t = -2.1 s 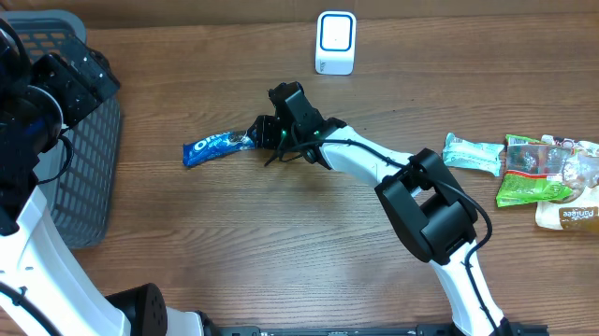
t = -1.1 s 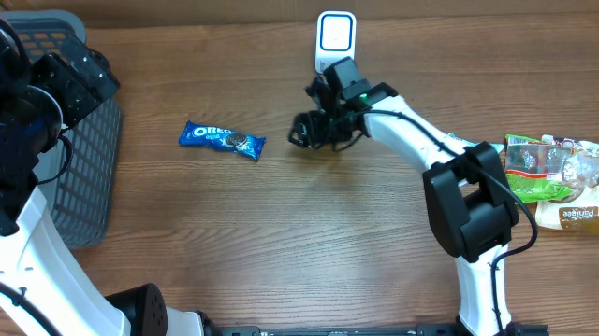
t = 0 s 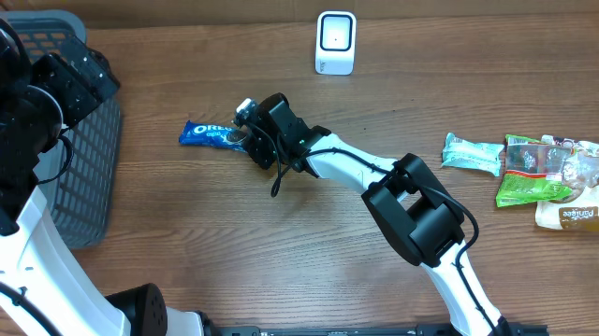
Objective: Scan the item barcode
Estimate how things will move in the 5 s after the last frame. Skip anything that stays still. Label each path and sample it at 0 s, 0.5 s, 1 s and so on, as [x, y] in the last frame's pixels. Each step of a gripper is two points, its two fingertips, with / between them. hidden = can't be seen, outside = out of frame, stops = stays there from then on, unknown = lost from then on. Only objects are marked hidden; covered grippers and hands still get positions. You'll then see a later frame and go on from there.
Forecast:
blue Oreo cookie pack: [221, 139] [240, 172] [283, 130] [315, 76] [327, 44] [339, 13] hidden hidden hidden [330, 6] [328, 8]
robot's right gripper: [247, 145]/[254, 138] [275, 180]/[276, 179] [314, 131]/[314, 132] [346, 99]/[346, 100] [341, 59]/[342, 59] [348, 35]/[349, 35] [357, 12]/[359, 12] [346, 23]/[348, 23] [351, 17]/[352, 17] [345, 27]/[347, 27] [343, 25]/[345, 25]

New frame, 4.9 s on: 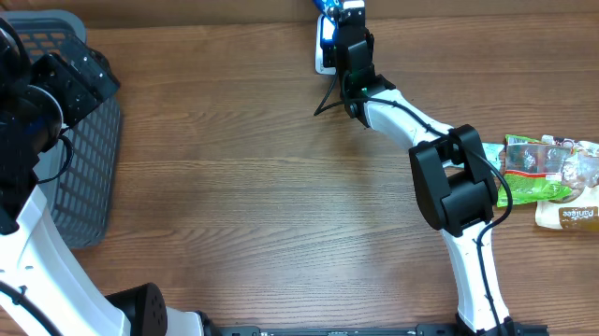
blue Oreo cookie pack: [328, 7] [325, 9] [325, 9] [384, 19] [458, 31] [515, 54] [509, 118] [504, 156] stops
robot's right gripper: [344, 26]/[345, 26] [342, 32]/[344, 31] [341, 29]/[343, 29] [328, 22]/[330, 22] [416, 30]/[418, 31] [525, 96]/[527, 98] [491, 152]/[523, 171] [465, 89]/[517, 112] [466, 105]/[531, 109] [504, 73]/[580, 84] [507, 111]/[567, 122]

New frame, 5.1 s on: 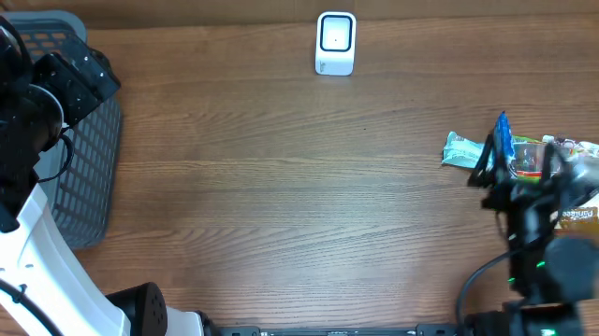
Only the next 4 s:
robot's left gripper: [47, 109]/[100, 63] [47, 109]/[100, 63] [47, 109]/[100, 63] [47, 107]/[100, 61] [127, 88]/[183, 83] [152, 162]/[210, 166] [164, 197]/[216, 198] stops
robot's right gripper: [489, 137]/[543, 147] [459, 183]/[505, 189] [454, 184]/[500, 188] stops

